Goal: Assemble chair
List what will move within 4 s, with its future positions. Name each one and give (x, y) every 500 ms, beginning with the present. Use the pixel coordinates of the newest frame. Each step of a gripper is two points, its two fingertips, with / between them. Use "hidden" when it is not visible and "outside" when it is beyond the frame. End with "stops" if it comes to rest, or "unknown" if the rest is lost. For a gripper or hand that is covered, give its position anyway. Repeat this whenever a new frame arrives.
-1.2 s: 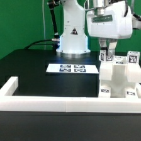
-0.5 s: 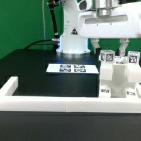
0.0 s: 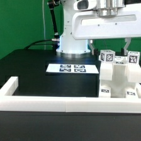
white chair assembly: (120, 76) (119, 76) (119, 76) (118, 76) (118, 76) (117, 76) stops
gripper: (98, 55)/(121, 55) (96, 56)/(119, 55) (97, 56)/(114, 55) (100, 55)/(110, 55) (101, 55)/(111, 55) (104, 54)/(113, 55) (99, 54)/(118, 55) (98, 45)/(119, 45) (98, 43)/(119, 43)

